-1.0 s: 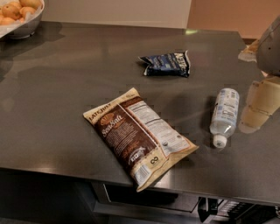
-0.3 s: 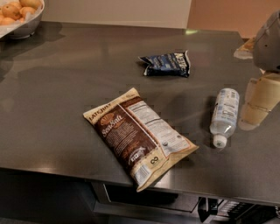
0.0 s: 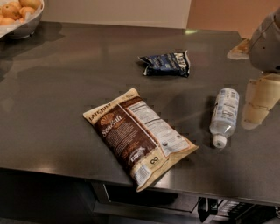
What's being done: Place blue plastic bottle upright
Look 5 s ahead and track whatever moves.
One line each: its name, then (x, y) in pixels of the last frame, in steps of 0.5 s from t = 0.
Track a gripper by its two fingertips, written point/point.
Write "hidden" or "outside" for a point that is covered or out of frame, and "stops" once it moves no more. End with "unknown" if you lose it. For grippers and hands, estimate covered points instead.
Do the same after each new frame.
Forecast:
clear plastic bottle with blue label: (224, 116) (224, 116) (224, 116) (224, 116) (224, 116) (224, 116) (224, 115) (223, 108) (220, 94) (216, 83) (212, 79)
robot gripper with beige fingers: (228, 56)/(245, 127) (222, 60)/(256, 128) (213, 70)/(260, 129) (203, 83)/(260, 132) (193, 96)/(260, 134) (193, 102)/(253, 131) (201, 109)/(242, 127) (207, 108)/(234, 120) (205, 92)/(230, 109) (200, 77)/(218, 96) (199, 71)/(211, 91)

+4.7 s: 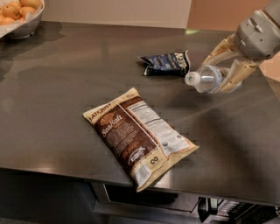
clear plastic bottle with blue label: (214, 79) (211, 79) (208, 80) (205, 81) (205, 82) (207, 83) (209, 81) stops
robot gripper with beige fingers: (198, 71)/(214, 92) (199, 70)/(209, 90) (200, 70)/(205, 88) (200, 71)/(201, 87) (202, 73)/(202, 88) (206, 74)/(204, 88) (209, 73)/(207, 85) (212, 74)/(210, 86) (212, 75)/(210, 86) (213, 71)/(210, 88) (218, 62)/(213, 96)

